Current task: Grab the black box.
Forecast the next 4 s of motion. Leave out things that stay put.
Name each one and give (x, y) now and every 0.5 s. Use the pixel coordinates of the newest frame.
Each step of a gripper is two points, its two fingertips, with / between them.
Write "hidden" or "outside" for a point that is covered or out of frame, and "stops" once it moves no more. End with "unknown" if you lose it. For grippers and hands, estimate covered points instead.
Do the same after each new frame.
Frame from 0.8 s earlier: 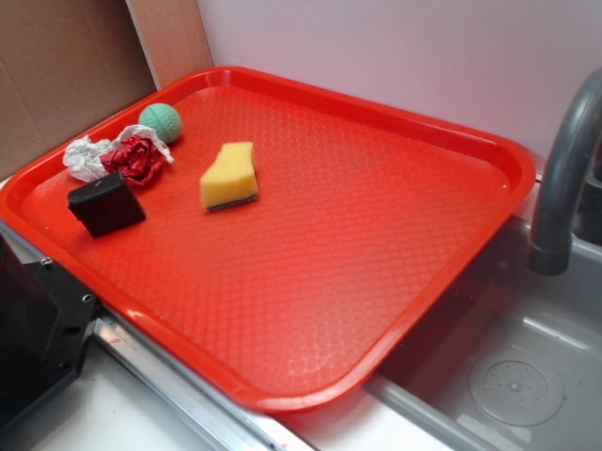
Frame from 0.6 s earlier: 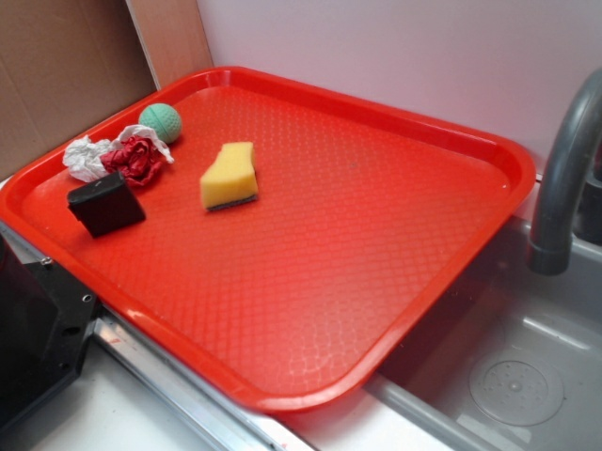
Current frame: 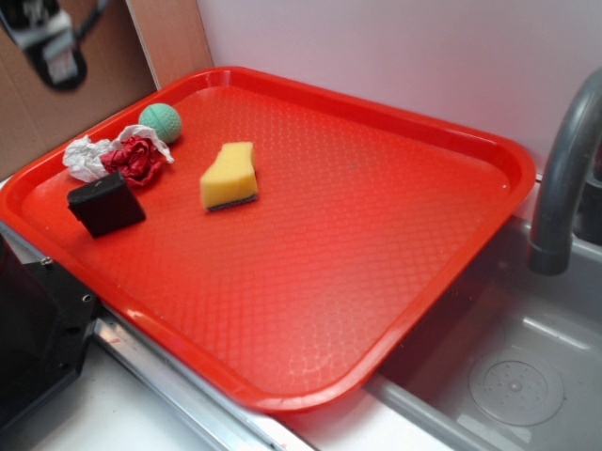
black box: (106, 205) (108, 205) (117, 208) (126, 211) (132, 213) (132, 213) (128, 199) (124, 182) (120, 165)
green ball: (160, 124) (160, 124) (160, 124) (160, 124) (160, 124) (160, 124) (164, 117) (169, 109) (175, 100)
robot's right gripper: (40, 49)/(71, 79) (75, 158)/(96, 200) (93, 209)/(111, 243) (98, 221)/(106, 236) (94, 150)/(118, 170) (76, 142)/(137, 165) (78, 198)/(146, 200) (129, 223)/(187, 224) (121, 204)/(175, 209)

